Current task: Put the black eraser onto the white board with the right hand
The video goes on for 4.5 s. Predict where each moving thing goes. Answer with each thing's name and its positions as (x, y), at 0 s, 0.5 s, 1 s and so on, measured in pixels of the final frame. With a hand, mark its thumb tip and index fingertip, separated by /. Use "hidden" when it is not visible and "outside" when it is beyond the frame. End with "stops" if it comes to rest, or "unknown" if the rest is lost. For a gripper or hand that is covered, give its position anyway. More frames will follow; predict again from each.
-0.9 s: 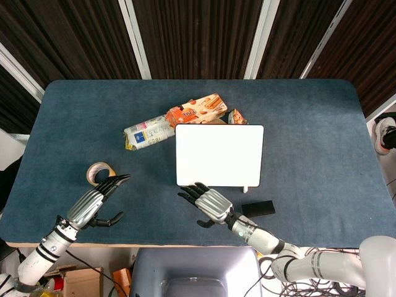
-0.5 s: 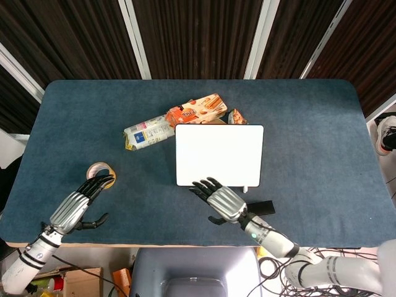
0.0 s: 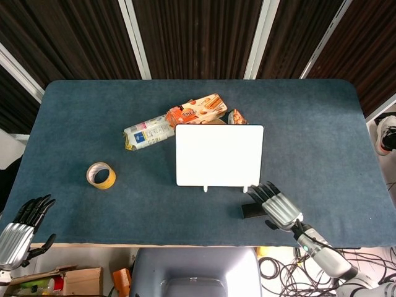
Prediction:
black eraser: (258, 209) (258, 209) (257, 209) (256, 208) (252, 199) (240, 170) (231, 150) stops
left robot hand: (54, 235)/(55, 200) (50, 240)/(50, 206) (51, 240)/(51, 206) (51, 239)/(52, 205) (51, 239)/(51, 204) (53, 239)/(53, 205) (53, 239)/(53, 206) (52, 240)/(51, 206) (49, 239)/(48, 205) (47, 236)/(43, 202)
right robot hand: (266, 222)/(248, 192) (265, 219)/(250, 195) (260, 217)/(249, 197) (257, 216)/(248, 198) (253, 207)/(245, 190) (241, 180)/(233, 163) (232, 160)/(224, 144) (230, 159)/(222, 140) (241, 168)/(230, 142) (301, 210)/(296, 176)

